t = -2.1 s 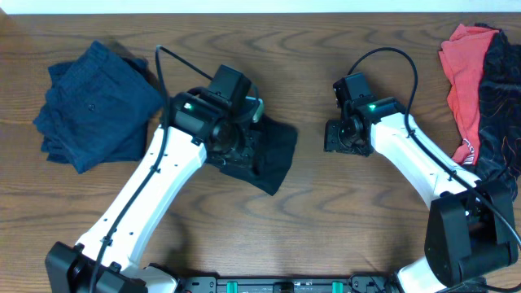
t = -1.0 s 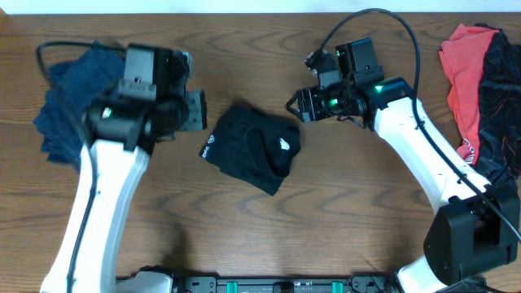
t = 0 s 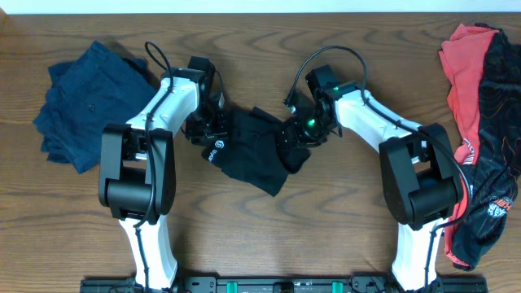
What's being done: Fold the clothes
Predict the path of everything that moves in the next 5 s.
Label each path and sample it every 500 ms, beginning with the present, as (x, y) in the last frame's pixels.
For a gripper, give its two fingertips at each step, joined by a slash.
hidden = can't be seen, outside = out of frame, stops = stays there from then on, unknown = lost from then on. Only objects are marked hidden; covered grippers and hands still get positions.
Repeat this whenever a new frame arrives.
black polo shirt with white logo: (256, 149) (275, 152) (288, 148) (286, 149) (281, 152) (273, 163) (269, 170) (268, 170) (267, 167) (280, 154) (284, 154)
robot's left gripper: (213, 146)/(230, 144) (212, 173)/(227, 171) (214, 93)/(239, 92) (236, 104)/(258, 104) (252, 131)/(256, 131) (235, 173)/(235, 173) (220, 177)/(246, 176) (227, 169)/(245, 169) (229, 175)/(230, 175) (224, 186)/(224, 186) (227, 162)/(254, 160)
robot's right gripper: (280, 147)/(293, 147) (300, 137)/(315, 135) (321, 106)/(341, 104) (300, 143)/(319, 142) (309, 172)/(324, 171) (320, 149)/(335, 148) (304, 179)/(319, 178) (297, 182)/(313, 180) (300, 178)/(314, 177) (318, 142)/(331, 142) (320, 142)/(334, 141)

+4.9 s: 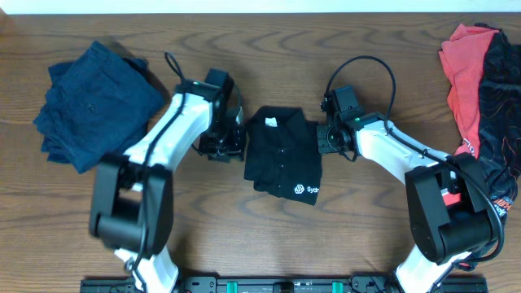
robot's left gripper: (231, 161)/(246, 160) (246, 170)/(265, 170) (253, 177)/(265, 177) (262, 181)/(263, 181) (257, 188)/(258, 188) (238, 182)/(239, 182) (244, 174)/(261, 173) (254, 180)/(269, 180) (257, 182)/(266, 182) (261, 183)/(262, 183) (256, 186)/(268, 186)
robot's right gripper: (320, 142)/(334, 141) (321, 143)/(335, 141) (321, 143)/(335, 142) (322, 144)/(336, 143) (322, 144)/(336, 143) (332, 144)/(346, 143) (328, 148)/(343, 147) (320, 139)/(335, 138) (315, 142)/(330, 142) (312, 147)/(327, 146) (312, 147)/(327, 146)

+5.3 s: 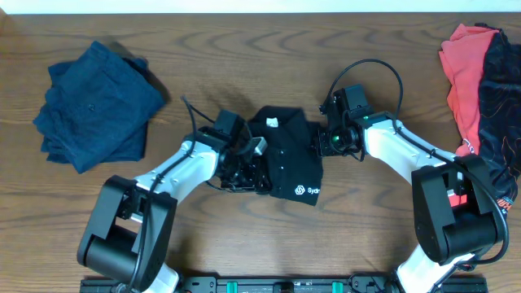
black polo shirt with white logo: (284, 154) (278, 160) (270, 166) (265, 169) (265, 169) (265, 169) (270, 176) (192, 118) (139, 93) (107, 93) (98, 101)
robot's left gripper: (265, 190)/(272, 190) (258, 195)/(258, 195) (237, 201)/(238, 201) (208, 188)/(239, 183) (208, 139)/(240, 139) (237, 145)/(259, 147) (261, 163)/(263, 163) (200, 110)/(202, 110) (108, 78)/(111, 78) (90, 90)/(93, 89) (46, 110)/(75, 87)
robot's right gripper: (312, 147)/(327, 146) (313, 147)/(327, 147) (313, 148)/(327, 147) (312, 149)/(328, 148) (321, 142)/(341, 141) (328, 137)/(351, 136) (329, 137)/(352, 136) (334, 138)/(357, 137) stops

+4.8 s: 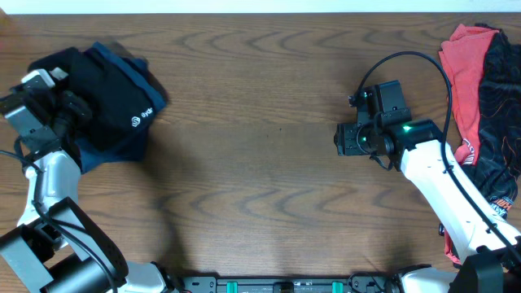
black polo shirt with white logo: (98, 98) (99, 104) (95, 106) (90, 106) (85, 106) (88, 107) (90, 107) (93, 108) stops
robot's left gripper: (72, 96)/(77, 93) (53, 113)/(78, 88) (80, 115)/(86, 109) (76, 115)/(76, 115) (65, 137)/(67, 136) (65, 140)/(77, 121) (26, 114)/(50, 87) (104, 104)/(130, 84) (118, 113)/(142, 95) (165, 97)/(202, 93) (159, 147)/(202, 146)
robot's right gripper: (336, 139)/(360, 138) (337, 141)/(360, 140) (337, 142)/(360, 141) (337, 142)/(361, 141) (337, 143)/(361, 142) (337, 143)/(361, 142) (337, 142)/(361, 141) (337, 142)/(361, 141) (334, 142)/(363, 141) (329, 130)/(367, 128) (361, 124)/(401, 127)

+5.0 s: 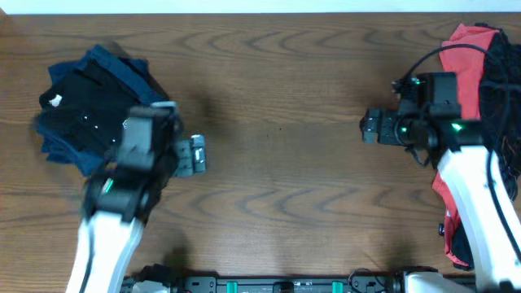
robot's left gripper: (156, 147)/(200, 146) (117, 168)/(167, 161) (121, 177)/(169, 170) (121, 177)/(169, 170) (120, 177)/(169, 170) (120, 177)/(169, 170) (120, 177)/(169, 170) (120, 177)/(169, 170) (120, 189)/(168, 180) (124, 198)/(166, 185) (128, 161)/(173, 158)
robot's right gripper: (363, 123)/(403, 126) (391, 129)/(439, 134) (385, 171)/(432, 176) (384, 181)/(430, 186) (375, 165)/(422, 158) (369, 164)/(415, 155) (367, 167)/(412, 159) stops

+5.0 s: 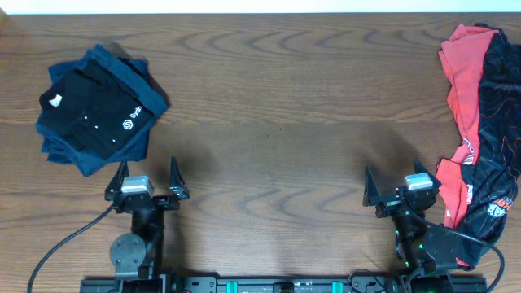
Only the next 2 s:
robot's left gripper: (128, 161)/(173, 158) (138, 166)/(182, 166) stops

